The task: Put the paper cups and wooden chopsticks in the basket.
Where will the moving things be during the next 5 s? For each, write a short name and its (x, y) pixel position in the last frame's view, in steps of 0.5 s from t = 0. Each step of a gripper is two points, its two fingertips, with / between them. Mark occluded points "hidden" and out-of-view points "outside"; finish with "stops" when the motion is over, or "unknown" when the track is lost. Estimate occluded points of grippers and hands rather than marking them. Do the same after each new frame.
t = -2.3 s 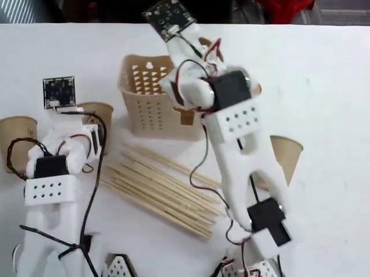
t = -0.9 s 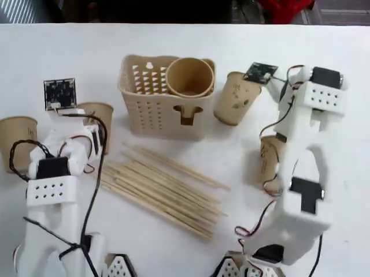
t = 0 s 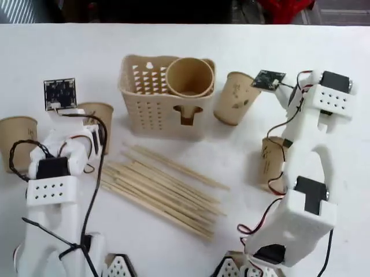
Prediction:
brown paper cup: (279, 164) (279, 164) (282, 165) (281, 159) (281, 155) (281, 154) (282, 154) (280, 155) (278, 148) (269, 104) (198, 77)
right gripper: (286, 144)/(309, 140) (276, 147)/(301, 147) (284, 147)/(306, 147) (290, 140)/(314, 134) (296, 137)/(321, 127) (299, 144)/(322, 139) (302, 151)/(324, 152) (291, 152)/(314, 156) (292, 145)/(300, 147) (285, 100)/(297, 99) (215, 70)/(227, 67)

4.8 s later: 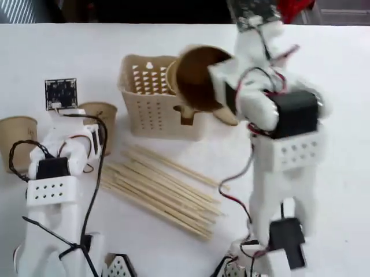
brown paper cup: (205, 78) (188, 75) (190, 77) (189, 80) (189, 81) (189, 81) (189, 81) (189, 81) (188, 81) stops
brown paper cup: (237, 98) (237, 98) (237, 98) (237, 98) (237, 98) (235, 102) (230, 112) (225, 122) (226, 124) (229, 125) (231, 125)
right gripper: (223, 69)/(234, 66) (203, 72)/(216, 69) (202, 70)/(220, 68) (246, 64)/(265, 63) (268, 66)/(287, 68) (256, 79)/(275, 82) (245, 89)/(265, 93) (233, 100)/(255, 103) (239, 102)/(260, 106) (249, 103)/(268, 108) (258, 104)/(276, 109)

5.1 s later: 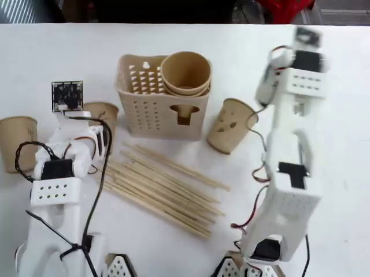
brown paper cup: (232, 125) (229, 127) (228, 131) (232, 126) (235, 124) (234, 124) (237, 124) (253, 123) (275, 122) stops
right gripper: (260, 104)/(277, 110) (245, 103)/(263, 114) (237, 109)/(255, 120) (251, 106)/(264, 116) (261, 104)/(275, 111) (249, 111)/(268, 113) (240, 118)/(262, 113) (259, 113)/(280, 108) (277, 104)/(298, 98) (284, 109)/(305, 107) (283, 117)/(303, 118)

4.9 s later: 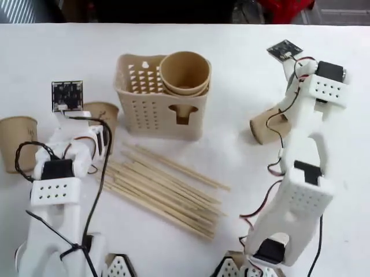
brown paper cup: (275, 122) (282, 126) (289, 129) (296, 133) (295, 133) (291, 132) (281, 111) (227, 83) (191, 83) (189, 78) (188, 74)
right gripper: (284, 117)/(304, 118) (279, 120)/(301, 118) (275, 123)/(297, 119) (273, 122)/(298, 116) (302, 130)/(321, 130) (303, 136)/(313, 139) (294, 109)/(304, 108) (249, 77)/(261, 72) (209, 74)/(219, 70) (206, 71)/(217, 67) (204, 68)/(215, 64)

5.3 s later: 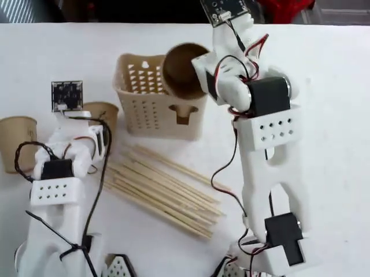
brown paper cup: (187, 72) (185, 76) (185, 79) stops
brown paper cup: (18, 144) (18, 144) (18, 144) (18, 144) (18, 144) (18, 144) (19, 145) (19, 152) (10, 156) (1, 123) (132, 73)
left gripper: (94, 129)/(99, 129) (94, 129)/(99, 129) (94, 129)/(99, 129) (87, 126)/(92, 126) (13, 119)/(23, 116) (2, 129)/(19, 119) (1, 129)/(15, 114) (2, 140)/(19, 129) (0, 142)/(0, 138) (0, 106)/(0, 103) (107, 46)/(113, 47)
right gripper: (202, 66)/(214, 62) (173, 55)/(183, 44) (180, 73)/(192, 66) (193, 82)/(203, 76) (237, 125)/(247, 121) (254, 160)/(263, 159) (252, 173)/(261, 173) (251, 178)/(260, 178) (251, 178)/(259, 178) (250, 179)/(258, 179) (247, 179)/(256, 179)

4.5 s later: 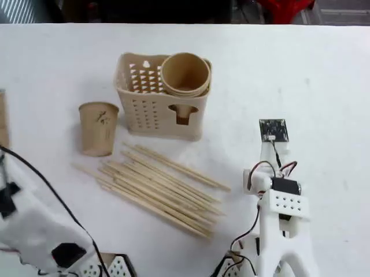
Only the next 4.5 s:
brown paper cup: (0, 121) (141, 69) (186, 53) (190, 64) (186, 73) stops
brown paper cup: (98, 129) (98, 129) (98, 129) (98, 129) (98, 129) (98, 129) (98, 129) (89, 139) (85, 159) (83, 175)
left gripper: (0, 104)/(0, 100) (114, 42)/(121, 43) (163, 27)/(170, 29) (167, 38)/(180, 40) (120, 52)/(138, 52) (79, 70)/(99, 67) (80, 102)/(100, 98) (69, 121)/(82, 117) (69, 143)/(77, 145) (71, 160)/(76, 168)

